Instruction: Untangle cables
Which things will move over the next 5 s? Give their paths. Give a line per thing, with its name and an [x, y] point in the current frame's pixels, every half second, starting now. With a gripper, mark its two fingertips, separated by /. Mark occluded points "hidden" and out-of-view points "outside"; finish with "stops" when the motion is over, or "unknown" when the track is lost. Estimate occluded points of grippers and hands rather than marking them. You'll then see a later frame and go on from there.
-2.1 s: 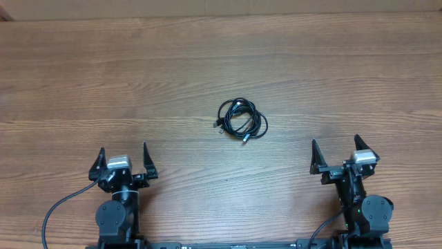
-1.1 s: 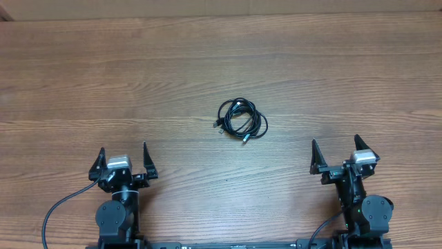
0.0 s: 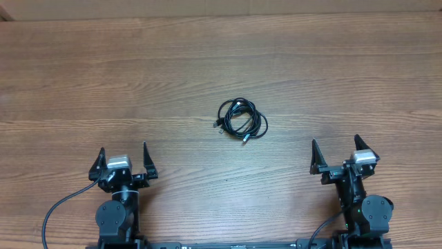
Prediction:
long black cable: [242, 118] [242, 118] [242, 118] [242, 118] [242, 118] [242, 118] [241, 111] [234, 82] [232, 64] [244, 74] [233, 60]
short black cable: [239, 119] [239, 119] [239, 119] [239, 119] [239, 119] [239, 119] [237, 116] [229, 104] [227, 104] [238, 138] [221, 115]
black cable with silver plugs: [242, 120] [242, 120] [242, 120] [242, 120] [242, 120] [242, 120] [241, 118] [237, 111] [236, 116] [248, 153] [235, 127]
robot's left gripper: [105, 149]/[144, 144] [105, 149]/[143, 144] [133, 134]/[171, 147] [123, 136]/[167, 152] [159, 127]/[189, 123] [151, 134]/[183, 122] [151, 134]/[183, 123] [151, 132]/[183, 120] [152, 133]/[183, 118] [162, 132]/[191, 116] [193, 121]/[207, 96]
robot's right gripper: [315, 140]/[353, 134] [315, 140]/[354, 134] [298, 153]/[326, 132] [326, 144]/[368, 128] [286, 110]/[307, 113] [240, 110]/[265, 119] [234, 116]/[245, 122] [224, 100]/[224, 100] outside [276, 3]/[276, 3] outside

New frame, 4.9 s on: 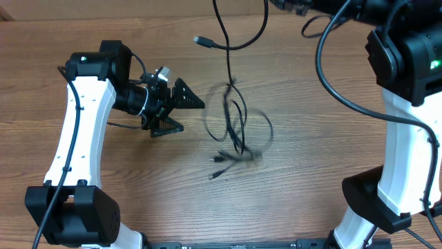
long black cable: [233, 66] [233, 48] [242, 60] [265, 72] [283, 99] [291, 116] stops
short black cable: [227, 129] [207, 84] [204, 94] [185, 84] [143, 84] [127, 80] [131, 77] [115, 73] [124, 69] [142, 76] [162, 111]
black cable with silver plugs: [243, 144] [216, 86] [231, 118] [230, 123] [205, 127] [194, 129] stops
robot's left gripper: [185, 127]/[204, 104] [201, 108]/[216, 94] [198, 94]/[198, 94] [129, 45]/[129, 45] outside outside outside outside outside [56, 37]/[57, 36] [66, 51]/[100, 22]
robot's right gripper: outside outside outside outside [392, 27]/[392, 28] [325, 41]/[353, 58] [195, 89]/[207, 64] [118, 84]/[138, 53] [108, 77]/[108, 77] [156, 73]/[156, 73] [167, 85]/[167, 85]

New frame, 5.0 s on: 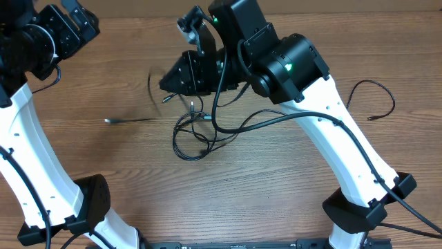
short black cable: [162, 111] [171, 93] [177, 84] [177, 88] [180, 76] [186, 41] [165, 31] [143, 21] [121, 40] stops
robot's left gripper: [66, 51]/[100, 22] [127, 48]/[161, 25] [147, 54]/[169, 15] [170, 40]/[178, 17] [175, 26]/[175, 26] outside outside outside outside [38, 55]/[59, 28] [68, 59]/[96, 42]
robot's right gripper: [167, 85]/[167, 85] [171, 59]/[171, 59] [178, 43]/[178, 43] [167, 50]/[167, 50] [164, 52]/[177, 53] [249, 45]/[277, 60] [257, 65]/[289, 74] [224, 89]/[258, 90] [214, 100]/[250, 97] [222, 96]/[260, 91] [271, 69]/[313, 68]

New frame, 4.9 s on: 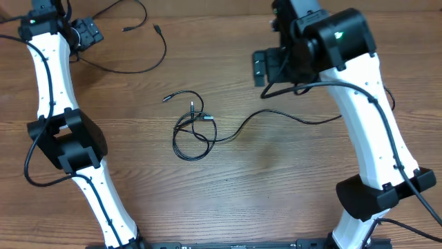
short black cable: [120, 39] [120, 39] [120, 39] [112, 41] [84, 42] [79, 43] [79, 43] [79, 43] [78, 43] [70, 46] [57, 50]
robot's left gripper: [67, 55]/[95, 38] [77, 70]/[101, 57] [78, 67]/[92, 59] [73, 57]/[73, 57] outside/[2, 33] [42, 65]/[57, 53] [86, 64]/[108, 51] [109, 59]/[131, 58] [107, 61]/[126, 64] [89, 64]/[89, 64] [65, 58]/[92, 47]
robot's right gripper: [261, 74]/[302, 71] [287, 63]/[329, 64] stops

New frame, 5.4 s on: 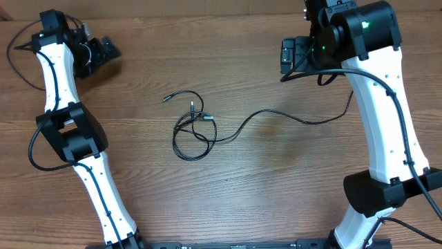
black cable with silver plugs: [192, 129] [192, 129] [192, 129] [192, 129] [192, 129] [192, 129] [191, 125] [188, 106] [185, 88] [173, 75] [124, 89]
robot's left gripper: [100, 68]/[121, 53] [121, 47]/[152, 32] [119, 61]/[154, 45] [141, 133]/[181, 123] [171, 157]/[204, 142] [186, 150]/[207, 133] [195, 144]/[207, 134] [198, 129]/[198, 129] [208, 48]/[208, 48] outside outside

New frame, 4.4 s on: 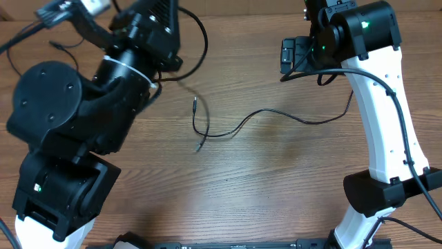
black cable with silver plugs: [183, 73] [134, 86] [84, 100] [44, 113] [38, 124] [39, 134] [40, 138] [43, 139] [47, 140] [49, 138] [47, 132]
robot's left gripper: outside outside outside outside [5, 104]/[5, 104] [42, 131]/[45, 129] [57, 132]/[88, 116] [64, 141]/[88, 118] [69, 142]/[84, 119] [75, 123]/[75, 123] [35, 108]/[35, 108]

